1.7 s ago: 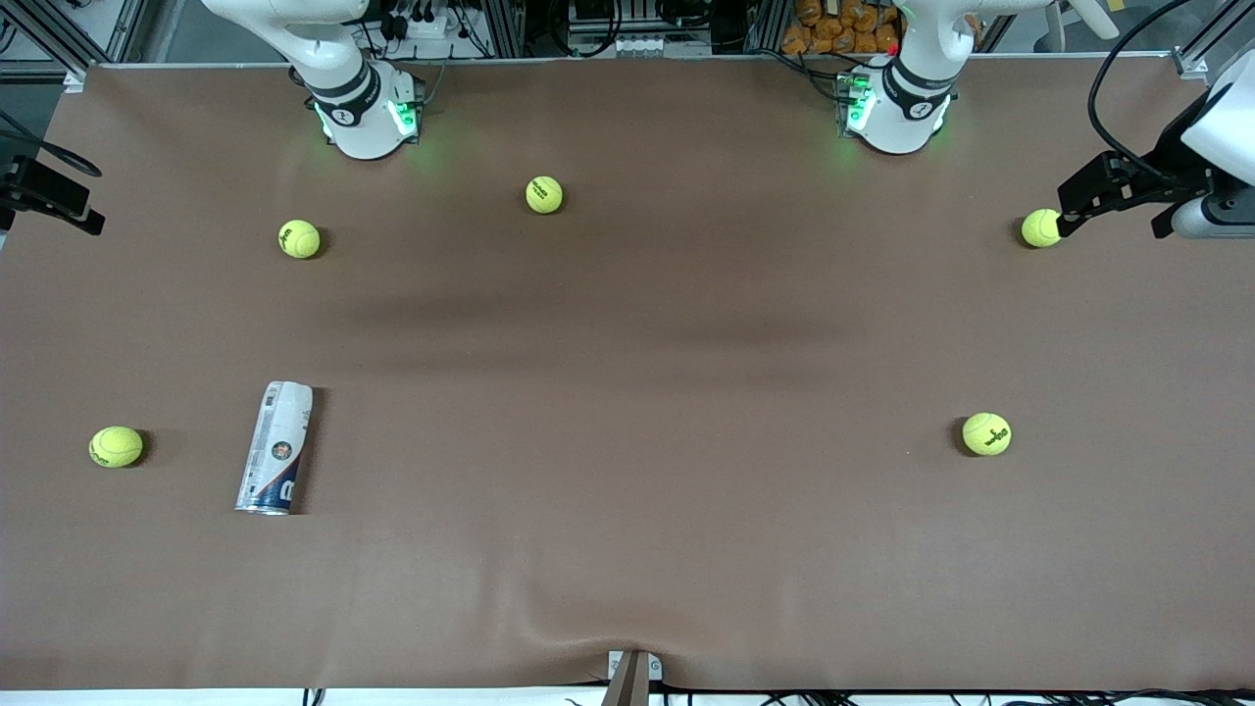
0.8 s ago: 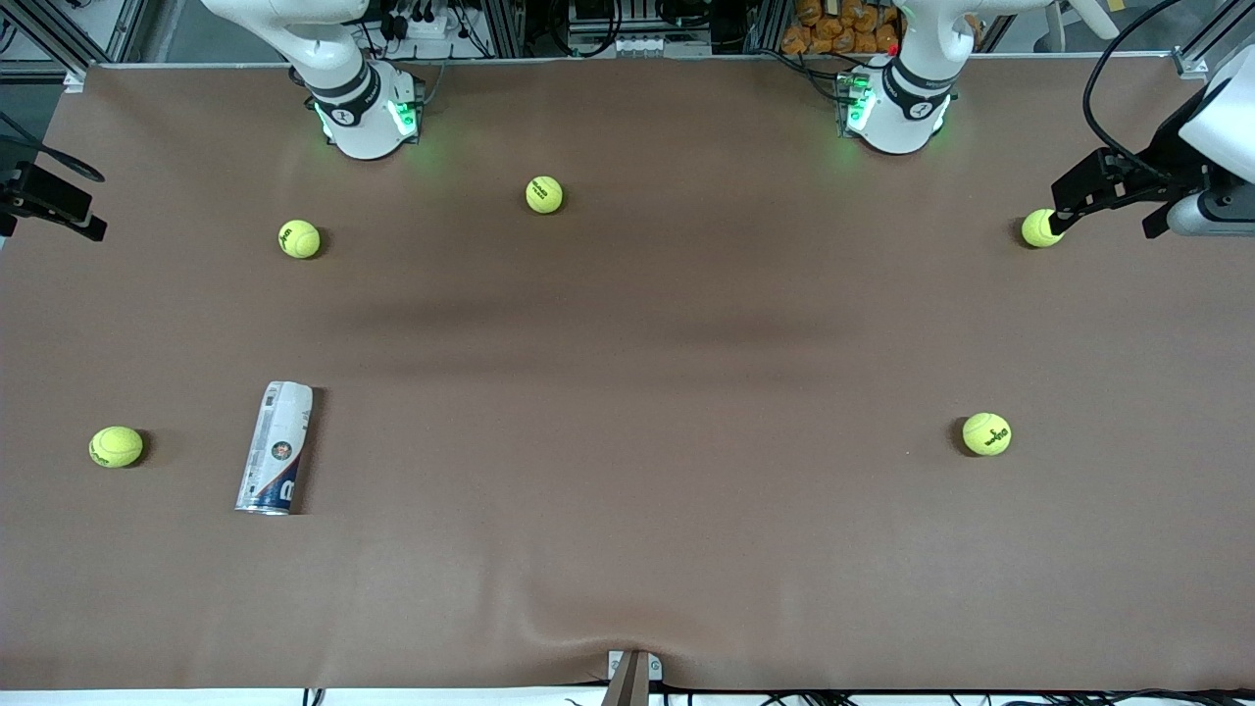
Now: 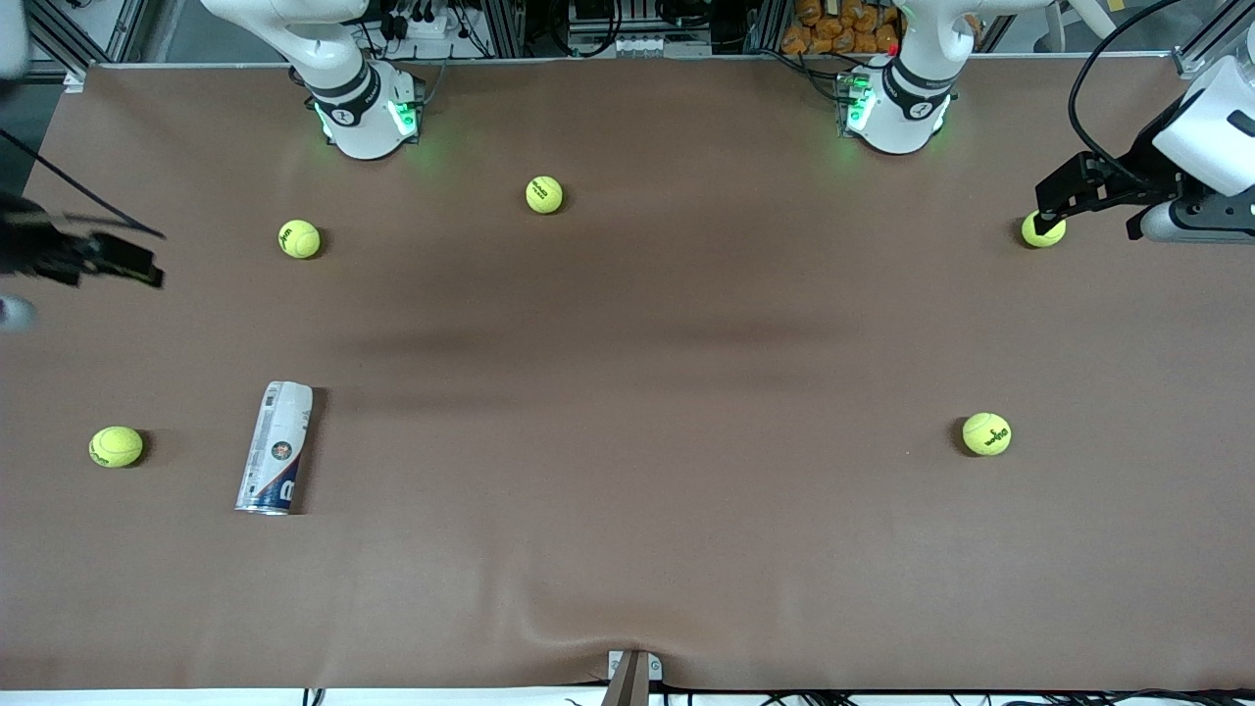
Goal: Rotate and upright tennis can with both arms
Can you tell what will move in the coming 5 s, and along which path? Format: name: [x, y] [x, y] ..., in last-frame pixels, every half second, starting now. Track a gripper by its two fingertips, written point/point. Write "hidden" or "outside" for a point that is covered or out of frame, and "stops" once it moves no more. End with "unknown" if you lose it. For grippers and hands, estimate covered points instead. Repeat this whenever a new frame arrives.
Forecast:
white and blue tennis can: [275, 447] [275, 447] [275, 447] [275, 447] [275, 446] [275, 443] [280, 445] [327, 454] [464, 448] [573, 419] [592, 407]
robot's right gripper: [81, 277]/[158, 279] [154, 352]/[223, 347] [225, 406]/[286, 399] [227, 444]/[281, 435] [234, 453]/[286, 443] [243, 445]/[293, 436] [259, 444]/[297, 435] [297, 468]/[326, 446] [444, 457]/[469, 420] [551, 433]/[568, 395] [598, 424]/[602, 388]

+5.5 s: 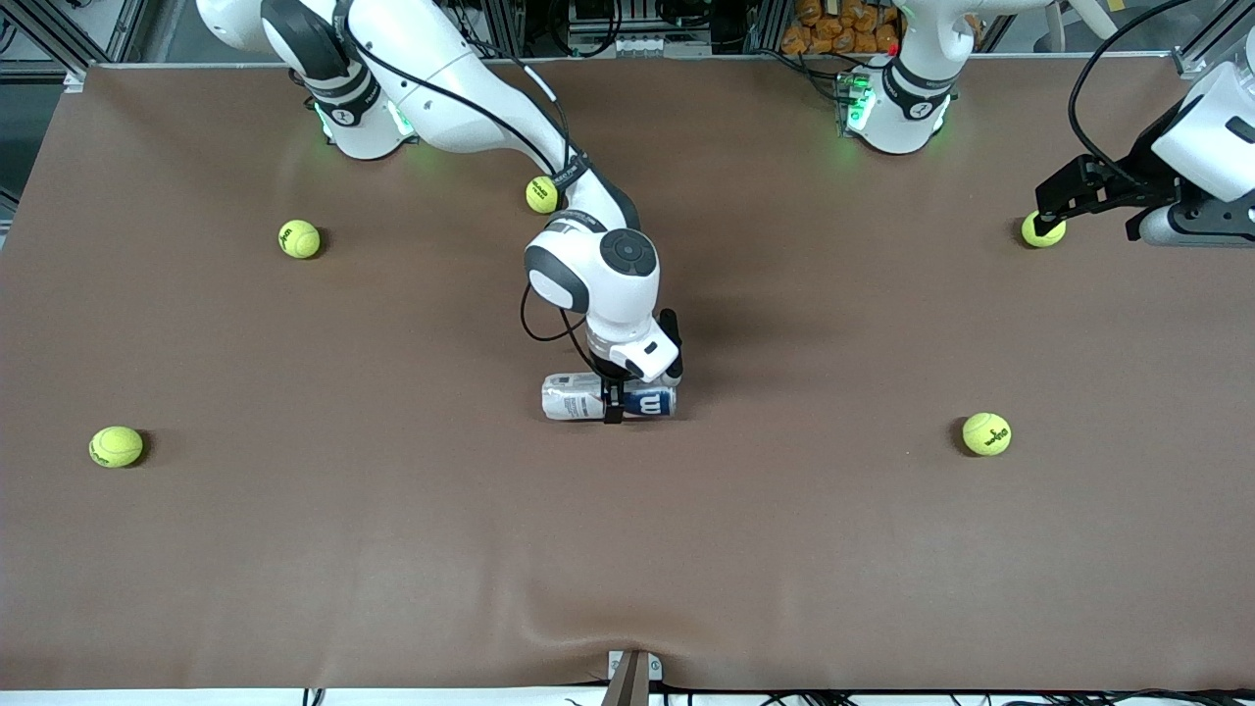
robot's left gripper: [1040, 230]/[1125, 233] [1040, 230]/[1125, 233] [1028, 240]/[1111, 243] [916, 302]/[985, 300] [781, 367]/[827, 354] [733, 415]/[757, 391] [698, 425]/[712, 405] [674, 430]/[682, 418] [662, 425]/[667, 418] [647, 424]/[648, 424] [645, 428]/[646, 427]
robot's right gripper: [608, 420]/[606, 383] [612, 425]/[609, 379] [607, 411]/[614, 364] [567, 418]/[594, 372] [397, 451]/[455, 410] [212, 404]/[283, 376] [88, 312]/[166, 294] [57, 247]/[135, 238] [38, 231]/[117, 233] [17, 227]/[95, 232] [11, 226]/[91, 230]

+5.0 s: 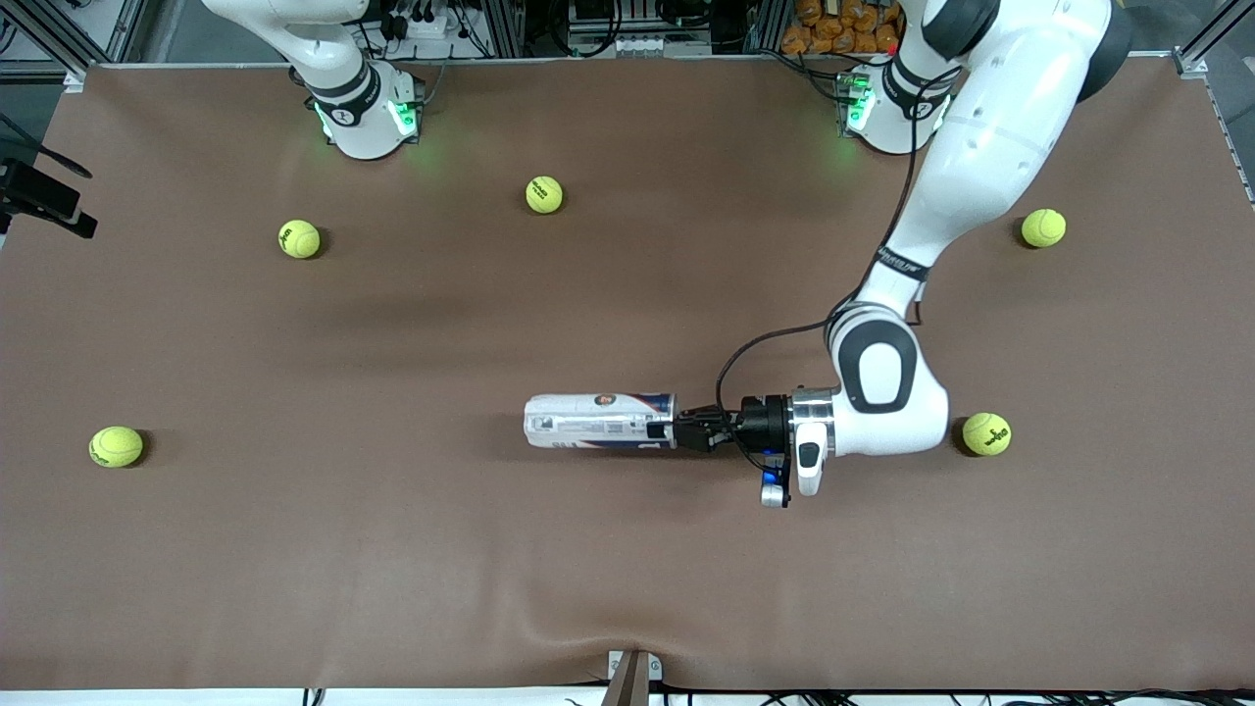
white and blue tennis can: [600, 422] [587, 368] [596, 356] [609, 352] [622, 348] stops
robot's left gripper: [646, 431]/[646, 430] [612, 383]/[614, 381] [610, 344]/[613, 343] [606, 329]/[609, 329] [601, 331]/[615, 331] [569, 324]/[627, 328] [694, 309]/[773, 299] [887, 315]/[968, 298] [1005, 311]/[1083, 298] [1020, 292]/[1102, 284] [1037, 288]/[1122, 283]
robot's right gripper: [12, 226]/[92, 230] [32, 229]/[111, 234] [48, 236]/[128, 241] [38, 235]/[119, 242] [27, 234]/[107, 243] [34, 217]/[113, 227] stops

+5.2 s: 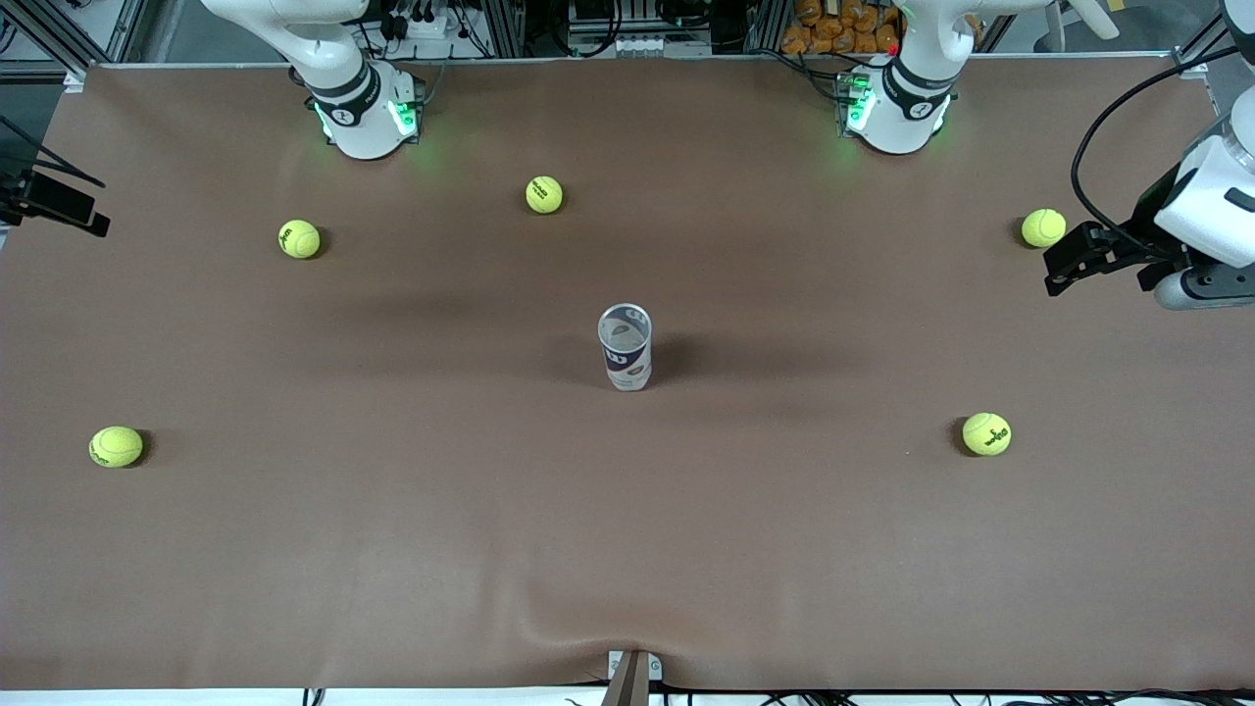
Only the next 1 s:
robot's left gripper: [1052, 289]/[1137, 284] [1060, 286]/[1147, 280] [1071, 253]/[1160, 247]

